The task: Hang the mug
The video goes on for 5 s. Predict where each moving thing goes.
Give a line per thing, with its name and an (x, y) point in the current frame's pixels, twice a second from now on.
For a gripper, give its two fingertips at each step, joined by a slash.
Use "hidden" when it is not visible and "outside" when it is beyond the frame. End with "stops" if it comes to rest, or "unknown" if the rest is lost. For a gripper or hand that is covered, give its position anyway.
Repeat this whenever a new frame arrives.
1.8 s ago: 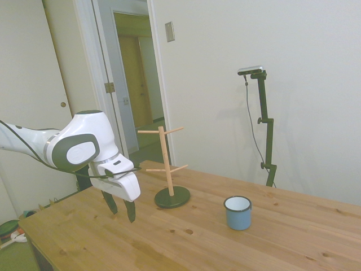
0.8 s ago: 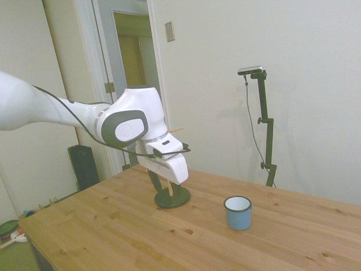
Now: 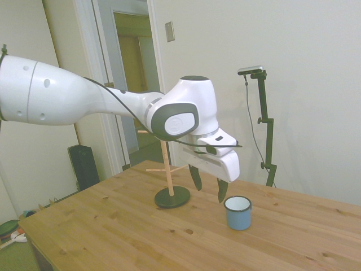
gripper: (226, 198)/(206, 187) (243, 192)/(222, 183) (238, 193)/(218, 184) (237, 199)/(218, 189) (227, 201)/(210, 191) (231, 206)/(214, 194) (235, 205)/(221, 191) (232, 205)/(220, 191) (231, 203)/(222, 193) (227, 202)/(224, 198) (225, 199)/(224, 199)

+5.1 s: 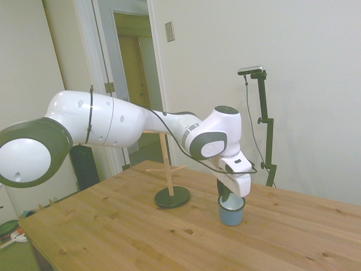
blue enamel mug: (231, 209) (220, 192) (209, 174) (200, 159) (196, 148) (191, 137) (189, 130) (191, 129) (191, 128) (190, 129) (187, 128)
gripper: (224, 200)/(224, 199) (213, 189)/(213, 189) (200, 171)/(200, 171) (193, 155)/(193, 155) (187, 141)/(187, 141) (185, 134)/(185, 134) (180, 129)/(180, 129) (180, 129)/(180, 129) (184, 128)/(184, 128) (182, 128)/(182, 128) (178, 128)/(178, 128)

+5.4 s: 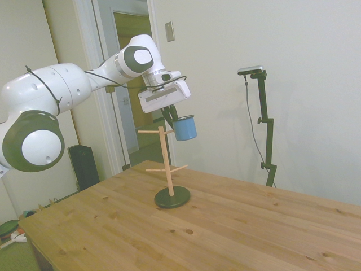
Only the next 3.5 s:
blue enamel mug: (184, 128) (181, 128) (176, 129) (173, 131) (172, 133) (173, 139) (175, 145) (174, 146)
gripper: (176, 128)/(176, 128) (173, 128)/(173, 128) (167, 130)/(167, 130) (164, 132)/(164, 132) (164, 135)/(164, 135) (164, 135)/(161, 136) (166, 136)/(157, 139) (166, 139)/(149, 142)

